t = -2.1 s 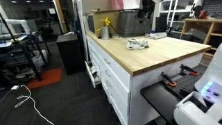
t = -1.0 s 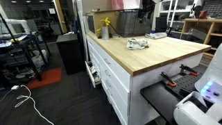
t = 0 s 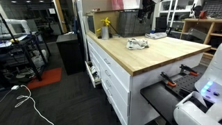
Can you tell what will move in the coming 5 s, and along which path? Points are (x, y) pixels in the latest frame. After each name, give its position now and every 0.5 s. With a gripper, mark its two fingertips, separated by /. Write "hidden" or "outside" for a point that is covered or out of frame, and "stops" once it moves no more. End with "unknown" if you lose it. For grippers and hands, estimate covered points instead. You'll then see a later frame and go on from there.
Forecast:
gripper: (148, 19)/(141, 23) (148, 19)/(141, 23) (145, 23)/(138, 26) (141, 28)/(134, 32) (140, 29)/(133, 33) (141, 31)/(134, 35) (139, 34)/(132, 38) (137, 39)/(130, 43) (134, 43)/(127, 47) (131, 48)/(125, 50) (130, 49)/(128, 49)

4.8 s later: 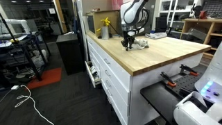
off-white printed cloth: (137, 44) (138, 44) (136, 42) (136, 41) (136, 38) (138, 36) (139, 35) (140, 34) (148, 35) (151, 34) (158, 33)
gripper: (130, 49)/(127, 50) (129, 47)/(128, 47) (131, 38)/(131, 38) (133, 30)/(133, 30) (135, 21)/(134, 21) (139, 11)/(138, 11) (139, 8)/(139, 9) (141, 7)/(141, 7) outside/(152, 0) outside outside

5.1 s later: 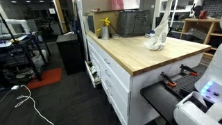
off-white printed cloth: (159, 33) (158, 32) (149, 29) (142, 27) (141, 24) (144, 20) (148, 18) (150, 19) (148, 18) (153, 17) (147, 18)

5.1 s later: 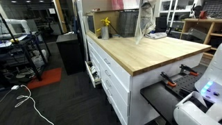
off-white printed cloth: (146, 19) (148, 20) (158, 20) (158, 21) (142, 22) (144, 21) (157, 22) (164, 19) (169, 17) (162, 26) (151, 37)

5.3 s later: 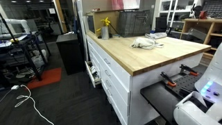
gripper: outside outside outside/(139, 1) (146, 12)/(139, 16) (146, 13)/(139, 17) (145, 25)/(138, 29) (147, 33)/(141, 36) (149, 37)/(143, 39) (148, 38)/(143, 40) (147, 42)/(144, 43) (146, 41)/(145, 42)

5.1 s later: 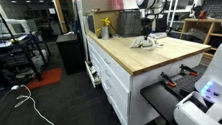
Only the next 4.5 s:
off-white printed cloth: (145, 43) (144, 42) (139, 50) stops
gripper: (147, 40)/(146, 40) (141, 34)/(140, 34) (138, 33)/(134, 34) (147, 34)/(138, 36) (150, 42)/(139, 42) (149, 40)/(138, 39) (147, 42)/(136, 41) (146, 44)/(135, 43) (144, 49)/(136, 48) (141, 48)/(139, 47)

